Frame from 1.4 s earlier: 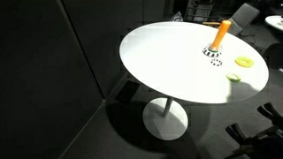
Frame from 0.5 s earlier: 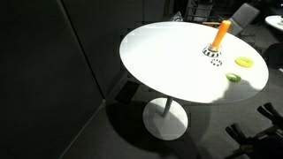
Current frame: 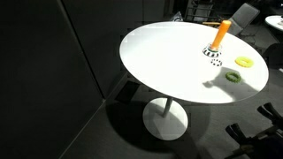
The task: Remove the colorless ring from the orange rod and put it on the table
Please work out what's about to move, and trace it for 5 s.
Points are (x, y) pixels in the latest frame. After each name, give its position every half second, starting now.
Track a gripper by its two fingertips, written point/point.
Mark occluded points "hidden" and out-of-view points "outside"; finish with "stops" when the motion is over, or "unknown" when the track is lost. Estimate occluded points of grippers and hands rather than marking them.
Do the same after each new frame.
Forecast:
gripper: outside outside/(277, 2) outside/(264, 17) (279, 18)/(255, 20) (278, 19)/(254, 22) (269, 29)/(247, 31) (255, 35)/(235, 37) (244, 39)/(226, 40) (236, 40)/(219, 41) (228, 43)/(212, 43) (224, 45)/(209, 46)

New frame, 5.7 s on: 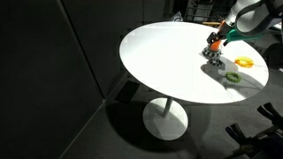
gripper: (224, 45)/(209, 47) (223, 47)/(209, 48) (222, 47)/(208, 48) (220, 47)/(207, 47) (221, 45)/(208, 45) (222, 39)/(208, 40) (222, 41)/(207, 42) (221, 45)/(206, 44) (222, 45)/(208, 43) (224, 45)/(210, 44) (224, 47)/(209, 46)

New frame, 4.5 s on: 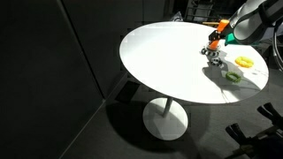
gripper: (224, 45)/(210, 44) (224, 47)/(209, 46) (223, 48)/(209, 47) (223, 48)/(209, 46) (223, 48)/(209, 46) (222, 47)/(209, 46) (219, 44)/(212, 43) (217, 38)/(217, 38) (225, 39)/(216, 39) (229, 39)/(213, 39) (228, 41)/(212, 41)

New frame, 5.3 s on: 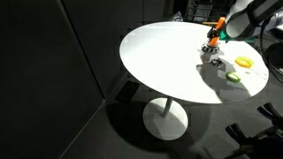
colorless ring: (213, 44) (213, 43) (212, 43) (212, 43) (212, 43) (212, 43) (213, 43) (212, 38) (213, 26) (216, 13) (217, 11)
orange rod with striped base: (216, 36) (216, 36) (215, 36) (214, 36) (215, 36) (215, 36) (215, 35) (214, 35) (210, 34) stops
gripper: (225, 42)/(210, 41) (221, 43)/(206, 42) (219, 44)/(205, 43) (220, 44)/(206, 42) (221, 44)/(206, 42) (220, 44)/(207, 42) (220, 44)/(207, 42) (220, 38)/(207, 36) (221, 27)/(207, 25) (224, 13)/(210, 10) (225, 12)/(210, 8)

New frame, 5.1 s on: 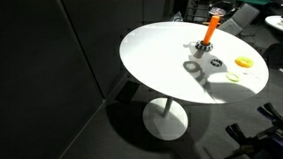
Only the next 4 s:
colorless ring: (218, 12) (218, 26) (222, 38) (222, 41) (216, 49) (211, 54) stops
small black-and-white ring: (216, 63) (216, 63) (216, 63) (216, 63) (218, 66) stops
gripper: (226, 14)/(210, 11) (228, 28)/(212, 27) (229, 39)/(214, 39) (228, 42)/(213, 42) (231, 44)/(215, 45) (240, 45)/(222, 49) (246, 40)/(228, 45) (253, 33)/(235, 37) (262, 21)/(244, 25)

